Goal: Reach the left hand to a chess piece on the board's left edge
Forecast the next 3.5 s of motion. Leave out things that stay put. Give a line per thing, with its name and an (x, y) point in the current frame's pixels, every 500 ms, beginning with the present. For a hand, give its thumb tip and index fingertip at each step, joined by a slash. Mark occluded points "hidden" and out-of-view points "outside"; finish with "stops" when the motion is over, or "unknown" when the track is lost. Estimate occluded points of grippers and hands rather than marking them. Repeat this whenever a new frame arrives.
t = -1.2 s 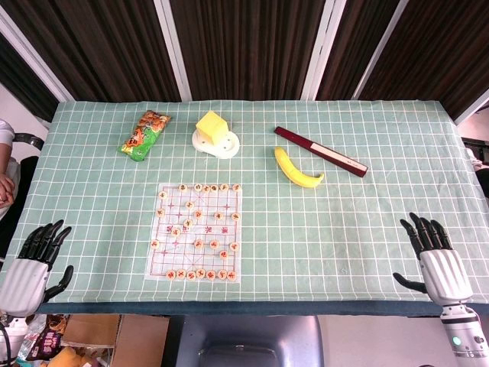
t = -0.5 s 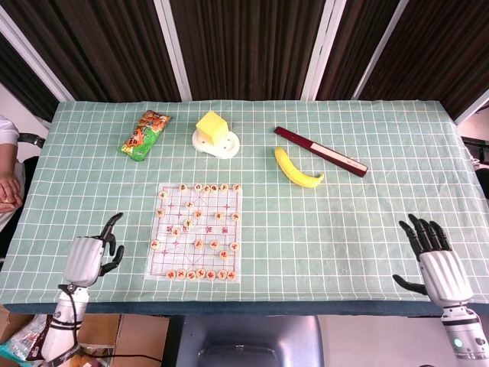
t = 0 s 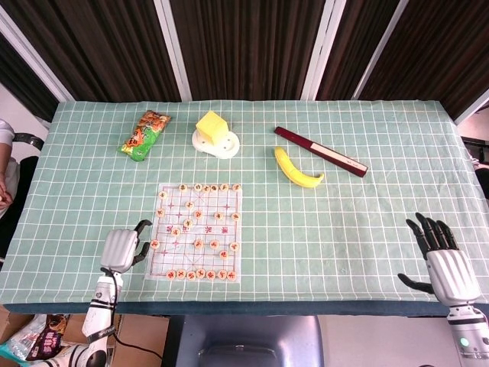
round wooden chess piece with red character: (155, 244) (155, 244) (155, 244) (155, 244) (154, 243) (154, 235) (155, 232) (157, 232)
left robot hand: (148, 243)/(151, 223) (154, 247)/(157, 232) (156, 249)/(160, 233) (155, 250)/(158, 235) (154, 248)/(156, 237) (154, 241)/(155, 229) (155, 237)/(157, 224) (157, 237)/(161, 213)

